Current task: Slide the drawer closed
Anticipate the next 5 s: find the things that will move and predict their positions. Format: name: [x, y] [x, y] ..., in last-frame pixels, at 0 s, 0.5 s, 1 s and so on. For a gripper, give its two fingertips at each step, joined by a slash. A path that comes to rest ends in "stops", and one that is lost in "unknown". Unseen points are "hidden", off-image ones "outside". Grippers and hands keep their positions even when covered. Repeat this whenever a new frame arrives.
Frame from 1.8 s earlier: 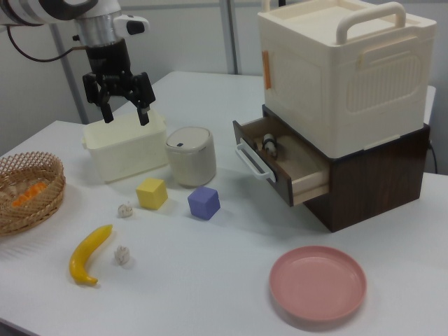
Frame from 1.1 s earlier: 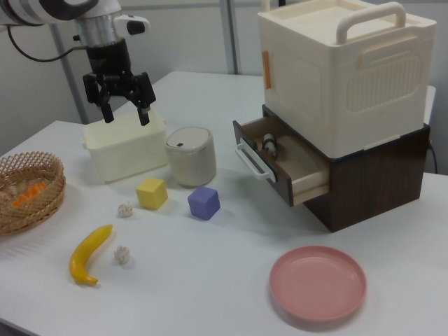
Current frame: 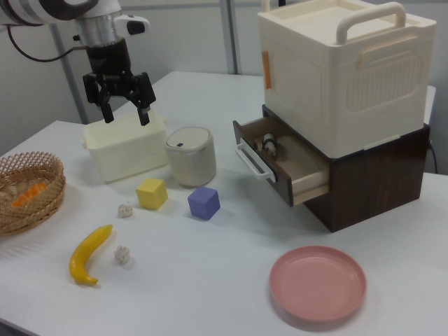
gripper: [145, 124]/[113, 122] [144, 124]/[112, 121] [148, 117]/[118, 114] [143, 123]/[127, 122] [136, 124]/[135, 124] [140, 130]/[139, 130] [175, 149]/[175, 149] [205, 168]/[205, 168] [227, 173]/[227, 173] [237, 177]/[237, 177] [248, 179]/[248, 179]

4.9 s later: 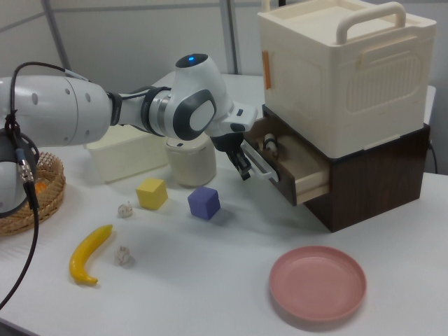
dark wooden drawer with white handle: [300, 151] [309, 148] [319, 145] [326, 142] [328, 142] stops
gripper: [247, 178]/[247, 177] [259, 175]/[259, 175] [281, 177]/[280, 177] [290, 175]/[290, 175] [291, 171]/[291, 171] [291, 170]/[291, 170] [258, 161]/[258, 161] [183, 154]/[183, 154] [139, 140]/[139, 140] [123, 129]/[122, 128] [138, 132]/[115, 127]

